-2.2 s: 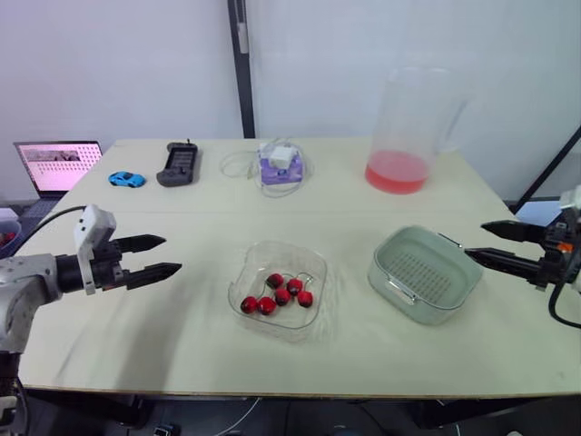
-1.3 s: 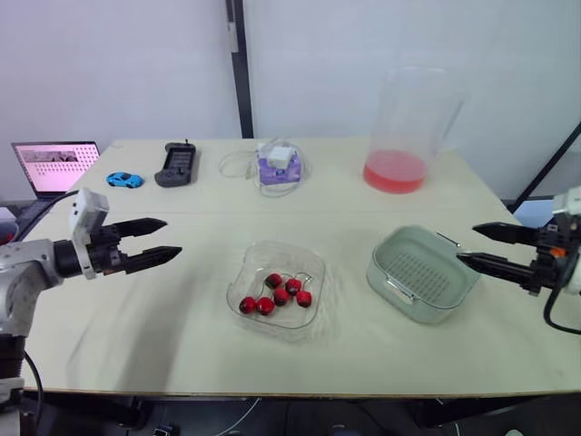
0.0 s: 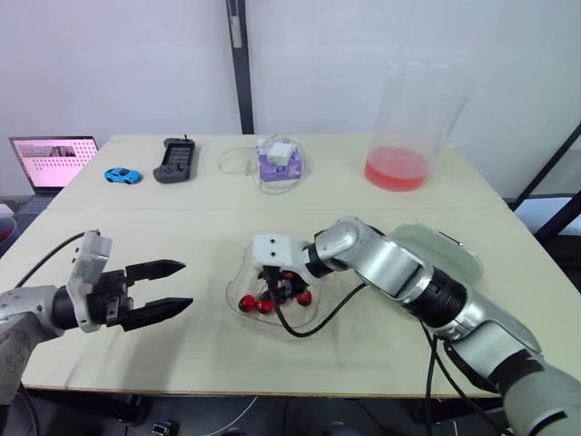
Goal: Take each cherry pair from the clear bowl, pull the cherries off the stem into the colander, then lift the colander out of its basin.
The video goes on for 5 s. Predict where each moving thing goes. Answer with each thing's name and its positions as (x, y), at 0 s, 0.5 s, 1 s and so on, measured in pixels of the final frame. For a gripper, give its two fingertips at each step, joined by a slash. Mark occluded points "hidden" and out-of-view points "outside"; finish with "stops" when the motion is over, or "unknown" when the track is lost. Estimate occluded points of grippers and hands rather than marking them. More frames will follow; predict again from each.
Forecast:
red cherry: (248, 305) (246, 305) (249, 302) (260, 272) (260, 249) (260, 242) (257, 243) (258, 241) (263, 239) stops
red cherry: (265, 306) (262, 305) (263, 300) (270, 265) (271, 247) (271, 242) (270, 241) (272, 239) (279, 237) stops
green cherry stem: (261, 290) (259, 289) hidden (267, 249) (268, 228) (268, 223) (268, 223) (270, 221) (275, 219) stops
left gripper: (186, 265)/(193, 301) (186, 270)/(193, 305) (184, 264)/(193, 297) (187, 238)/(196, 265) (223, 212)/(232, 231) (255, 201)/(265, 216) (269, 205)/(276, 215) (276, 206)/(278, 209) (281, 204)/(283, 207) stops
right gripper: (265, 281)/(261, 299) (266, 294)/(263, 311) (266, 293)/(264, 306) (273, 259)/(273, 271) (271, 239)/(276, 254) (268, 233)/(276, 250) (267, 232)/(274, 249) (270, 229)/(273, 248) (282, 225)/(272, 247) (290, 223)/(271, 247) (287, 228)/(271, 245)

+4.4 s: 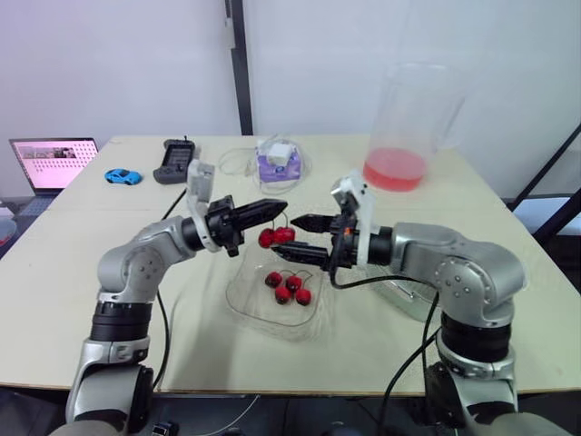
red cherry: (267, 238) (266, 240) (266, 242) (268, 244) (266, 246) (262, 248) (263, 246) (263, 242) (265, 243) (267, 246) (273, 262)
red cherry: (284, 236) (283, 239) (285, 249) (317, 256) (386, 241) (429, 259) (423, 267) hidden hidden hidden hidden
green cherry stem: (280, 218) (279, 220) (279, 222) (278, 226) (276, 229) (273, 232) (273, 229) (274, 224) stops
left gripper: (285, 203)/(288, 205) (285, 205)/(287, 207) (285, 206)/(287, 209) (286, 208)/(288, 211) (283, 212)/(286, 215) (280, 214)/(283, 218) (281, 212)/(283, 215) (281, 207)/(284, 210) (281, 205)/(284, 208) stops
right gripper: (290, 222)/(271, 247) (287, 227)/(271, 246) (288, 240)/(275, 253) (320, 247)/(308, 262) (388, 231)/(378, 246) (440, 230)/(426, 254) (378, 222)/(361, 253) (298, 226)/(278, 257) (272, 230)/(251, 255) (270, 237)/(251, 254) (273, 253)/(257, 271)

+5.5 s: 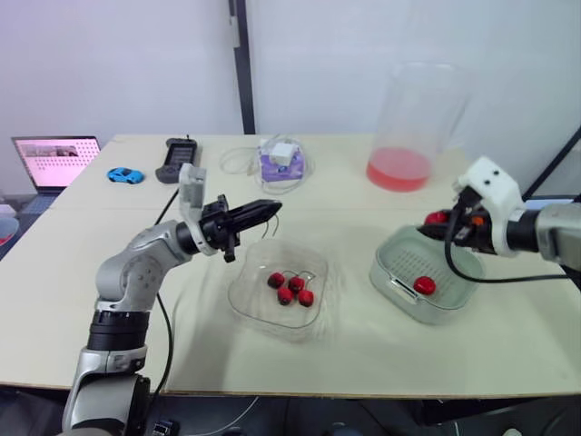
red cherry: (436, 221) (429, 264) (427, 265) (429, 266) (431, 267) (427, 265) hidden hidden (416, 256) stops
red cherry: (424, 285) (428, 290) (430, 295) (436, 301) (438, 301) (434, 300) hidden hidden hidden hidden hidden
green cherry stem: (271, 223) (273, 224) (261, 224) (180, 254) (166, 302) (162, 312) (160, 313) stops
left gripper: (280, 203)/(282, 205) (282, 204)/(285, 207) (270, 204)/(273, 207) (190, 234)/(192, 237) (165, 278)/(180, 283) (166, 242)/(186, 260) (190, 230)/(200, 262) (208, 250)/(211, 290) (211, 260)/(215, 301) (213, 262)/(218, 303) (214, 260)/(221, 301)
right gripper: (438, 213)/(417, 229) (440, 236)/(421, 260) (436, 195)/(419, 221) (333, 184)/(331, 223) (324, 190)/(323, 230) (315, 205)/(313, 248) (292, 247)/(291, 286) (272, 279)/(276, 311) (266, 281)/(274, 308) (270, 287)/(275, 304) (273, 289)/(276, 304)

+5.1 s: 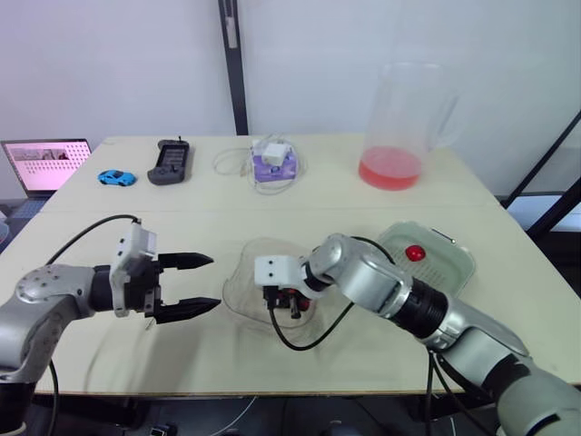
red cherry: hidden (255, 260) (252, 233) (254, 229) (256, 231) (253, 229) (247, 227) (251, 229) (256, 232) stops
red cherry: hidden (271, 269) (271, 242) (274, 236) (274, 239) (272, 236) (268, 233) (272, 235) (277, 237) (284, 240) (335, 246)
green cherry stem: hidden (267, 249) (261, 217) (263, 213) (264, 216) (261, 215) (255, 213) (259, 214) (263, 216) (265, 217) (271, 218)
left gripper: (214, 260)/(221, 301) (220, 246)/(227, 282) (238, 206)/(244, 225) (261, 198)/(270, 210) (277, 205)/(281, 210) (277, 205)/(279, 207) (270, 200)/(271, 203) (273, 201)/(276, 203) (279, 203)/(282, 204) stops
right gripper: (273, 290)/(276, 304) (272, 267)/(274, 280) (266, 235)/(265, 242) (267, 231)/(266, 236) (267, 234)/(266, 239) (270, 223)/(283, 249) (302, 217)/(293, 256) (292, 221)/(278, 252) (276, 227)/(264, 246) (282, 232)/(272, 247) (334, 238)/(322, 251)

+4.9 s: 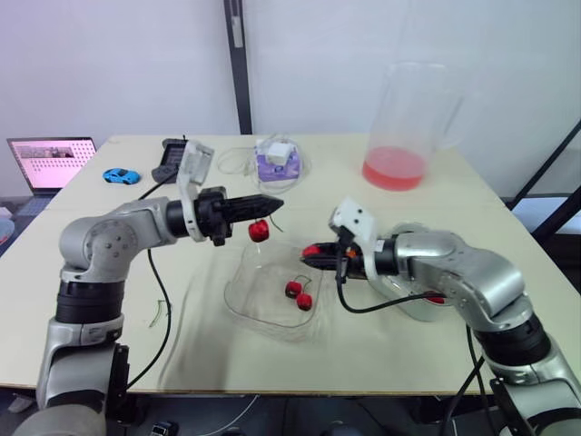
red cherry: (259, 231) (262, 233) (263, 241) (270, 241) (276, 240) (278, 238) (280, 236) (317, 237) (375, 239) (434, 242) (431, 259)
red cherry: (311, 254) (428, 213) (442, 253) (437, 264) hidden hidden hidden hidden hidden (419, 253) (414, 251)
green cherry stem: (271, 218) (275, 220) (276, 228) (283, 228) (288, 226) (289, 224) (290, 222) (290, 222) (289, 225) (289, 228) (262, 228)
left gripper: (282, 201)/(284, 203) (285, 203)/(287, 205) (287, 213)/(289, 215) (292, 213)/(294, 215) (298, 210)/(300, 212) (301, 207)/(303, 210) (304, 205)/(306, 207) (303, 205)/(305, 207) (298, 206)/(301, 209) (294, 208)/(297, 211) (266, 208)/(269, 211)
right gripper: (311, 246)/(300, 260) (427, 203)/(414, 218) (442, 229)/(436, 259) (397, 220)/(393, 259) (351, 216)/(345, 249) (321, 221)/(313, 243) (291, 225)/(281, 238) (315, 228)/(304, 238) (375, 230)/(364, 242) (435, 232)/(424, 246) (398, 205)/(394, 234)

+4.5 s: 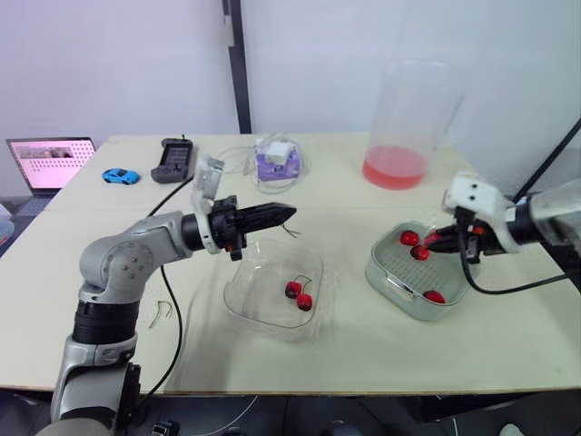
red cherry: (434, 242) (431, 259) (428, 276) (435, 282) (439, 285) (440, 287) (440, 289) hidden hidden hidden hidden
red cherry: (419, 253) (414, 251) (409, 249) (414, 251) (415, 251) (415, 251) (414, 251) hidden hidden (409, 248) hidden
green cherry stem: (289, 228) (262, 228) (235, 228) (175, 280) hidden hidden hidden hidden hidden hidden hidden
clear plastic bowl: (274, 290) (272, 290) (271, 290) (275, 290) (276, 290) (275, 290) (273, 290) (273, 290) (273, 290) (283, 296) (285, 297)
left gripper: (294, 208)/(297, 211) (266, 208)/(269, 211) (239, 209)/(241, 212) (178, 258)/(187, 261) (170, 267)/(180, 280) (197, 251)/(204, 278) (224, 234)/(229, 276) (219, 245)/(225, 285) (213, 256)/(221, 294) stops
right gripper: (435, 232)/(424, 246) (398, 205)/(394, 234) (361, 179)/(365, 223) (341, 176)/(346, 217) (336, 184)/(337, 224) (340, 200)/(335, 240) (344, 215)/(334, 255) (319, 245)/(309, 280) (294, 275)/(284, 306) (293, 282)/(285, 301) (297, 282)/(292, 299)

